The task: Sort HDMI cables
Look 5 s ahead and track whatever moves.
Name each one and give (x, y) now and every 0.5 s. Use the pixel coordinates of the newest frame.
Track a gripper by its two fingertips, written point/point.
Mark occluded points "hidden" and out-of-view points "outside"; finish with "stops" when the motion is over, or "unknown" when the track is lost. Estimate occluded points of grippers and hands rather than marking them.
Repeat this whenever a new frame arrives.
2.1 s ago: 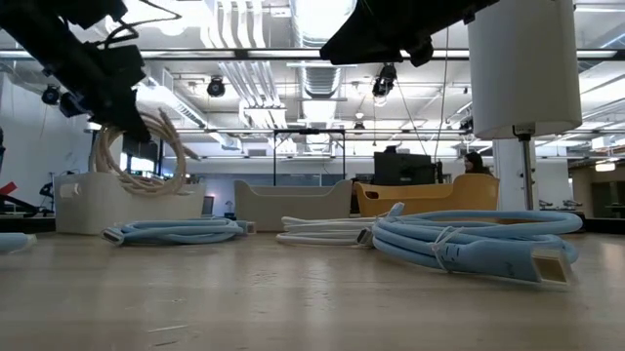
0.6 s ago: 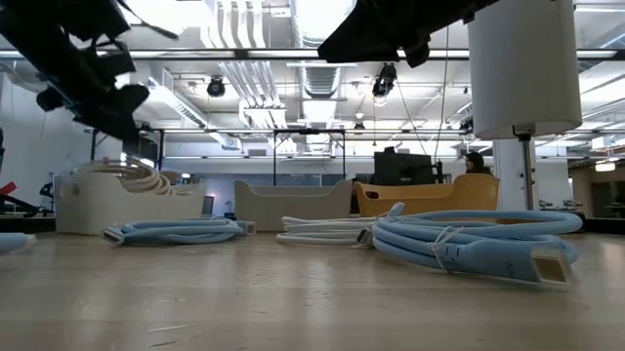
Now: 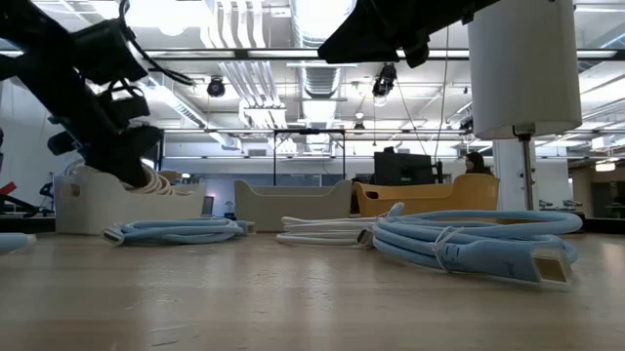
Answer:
coiled blue cable: (177, 231) (177, 231) (177, 231) (177, 231) (177, 231) (177, 231) (183, 230) (202, 212) (245, 143) (286, 127) (286, 169)
robot's left gripper: (140, 177)/(144, 178) (156, 178)/(159, 178) (201, 128)/(203, 127) (231, 129)/(232, 127) (235, 150)/(235, 142) (209, 207)/(208, 199) (206, 241)/(207, 238) (224, 211)/(224, 211) (266, 134)/(267, 134) (300, 131)/(302, 132) (299, 183)/(300, 184)
robot's right gripper: (320, 55)/(326, 59) (321, 55)/(326, 58) (312, 48)/(319, 55) (313, 64)/(323, 74) (314, 68)/(325, 77) (315, 70)/(325, 78) (315, 70)/(325, 78) (316, 72)/(326, 80) (317, 76)/(327, 84) (321, 88)/(332, 97) (323, 91)/(333, 99)

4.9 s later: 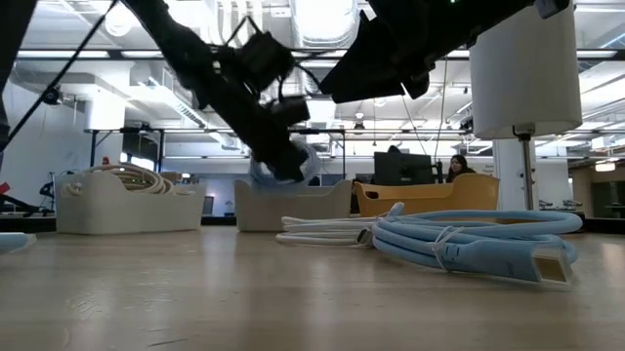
coiled blue cable: (285, 166) (290, 184) (291, 194) stops
coiled blue cable: (6, 243) (6, 243) (6, 243) (6, 243) (6, 243) (6, 243) (6, 243) (8, 244) (25, 244) (116, 211) (240, 158)
robot's left gripper: (298, 174)/(299, 175) (299, 193)/(301, 196) (304, 176)/(309, 183) (303, 149)/(307, 153) (267, 124)/(265, 116) (127, 141)/(109, 130) outside outside outside (157, 166)/(156, 166) (275, 93)/(275, 93)
robot's right gripper: (322, 91)/(333, 99) (325, 96)/(336, 103) (327, 98)/(337, 105) (327, 98)/(337, 105) (330, 101)/(335, 112) (332, 105)/(338, 115) (332, 105)/(338, 116) (334, 108)/(338, 116) (336, 111)/(340, 119) stops

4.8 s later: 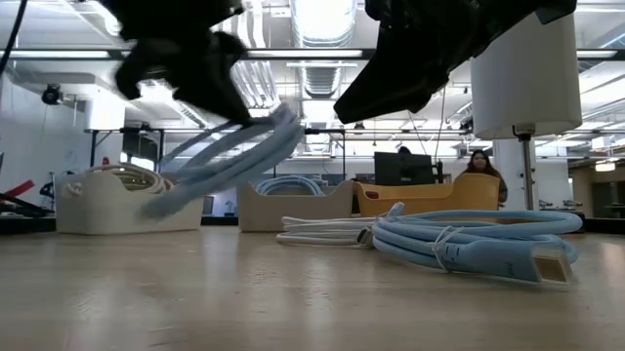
coiled blue cable: (229, 161) (256, 153) (282, 145) (290, 150) (287, 163) (284, 176) (284, 191) (291, 193) stops
robot's left gripper: (246, 119)/(246, 119) (278, 101)/(278, 101) (293, 93)/(293, 93) (293, 139)/(292, 139) (290, 143)/(290, 144) (285, 150)/(285, 150) (280, 158)/(279, 161) (277, 145)/(277, 154) (301, 128)/(303, 130) stops
robot's right gripper: (337, 112)/(341, 119) (337, 112)/(341, 119) (337, 112)/(341, 119) (338, 113)/(341, 120) (338, 114)/(342, 120) (339, 115)/(342, 120) (339, 115)/(342, 120) (338, 115)/(342, 121) (408, 148)/(406, 155) (453, 214)/(452, 215) (437, 224)/(437, 224)

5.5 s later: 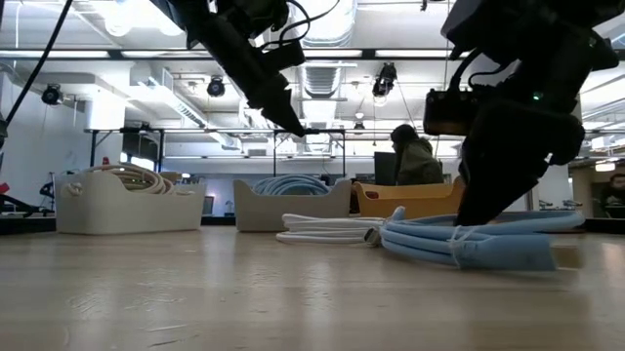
coiled blue cable: (481, 240) (453, 197) (388, 141) (384, 138) (387, 139) (374, 131) (367, 134) (361, 136) (342, 135) (315, 132) (309, 144)
robot's left gripper: (298, 131)/(300, 133) (318, 114)/(317, 105) (324, 112)/(323, 100) (316, 135)/(319, 126) (324, 127)/(327, 116) (333, 128)/(336, 116) (340, 123)/(341, 119) (337, 124)/(338, 122) (323, 119)/(323, 118) (300, 120)/(300, 119) (290, 135)/(290, 134)
robot's right gripper: (454, 239)/(453, 239) (426, 187)/(426, 187) (391, 116)/(392, 116) (392, 115)/(393, 114) (394, 115)/(395, 115) (387, 108)/(388, 108) (381, 105)/(384, 104) (378, 116)/(388, 113) (379, 118)/(390, 116) (388, 135)/(398, 132) (391, 140)/(401, 136)

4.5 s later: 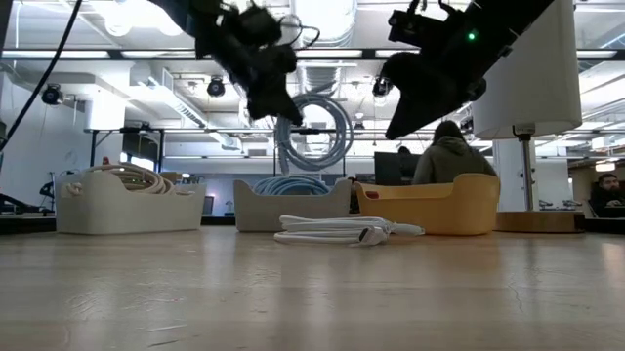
coiled blue cable: (313, 133) (309, 145) (303, 158) (302, 170) (299, 179) (292, 189) stops
coiled white cable: (341, 230) (341, 230) (341, 230) (341, 230) (341, 230) (341, 230) (341, 230) (341, 230) (341, 230) (330, 227) (349, 187)
robot's left gripper: (299, 122)/(299, 120) (291, 135)/(291, 133) (285, 152)/(285, 150) (282, 164)/(282, 162) (272, 168)/(275, 169) (269, 180)/(272, 180) (273, 169)/(276, 169) (283, 143)/(287, 142) (284, 147)/(287, 146) stops
robot's right gripper: (389, 136)/(399, 133) (391, 140)/(401, 136) (391, 139)/(400, 136) (388, 138)/(398, 135) (388, 138)/(398, 135) (388, 137)/(397, 135) (380, 138)/(390, 136) (304, 128)/(315, 131) (289, 220)/(300, 219) (290, 250)/(297, 247) (310, 188)/(312, 188)

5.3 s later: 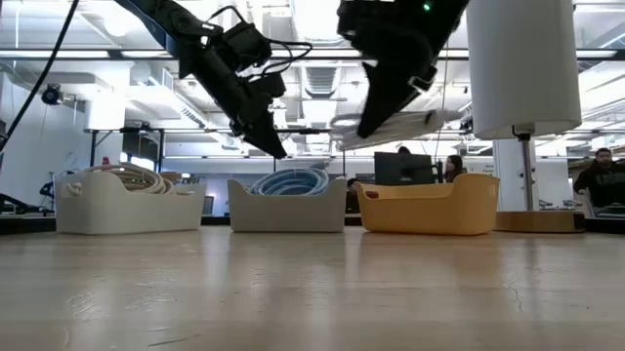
coiled white cable: (389, 129) (423, 158) (427, 187) (428, 202) stops
robot's left gripper: (280, 155)/(283, 154) (278, 161)/(281, 160) (291, 151)/(293, 147) stops
robot's right gripper: (362, 135)/(364, 135) (402, 169)/(404, 168) (407, 200)/(409, 198) (410, 211)/(415, 205) (381, 175)/(387, 172) (433, 124)/(433, 124) outside outside outside outside (454, 99)/(454, 99)

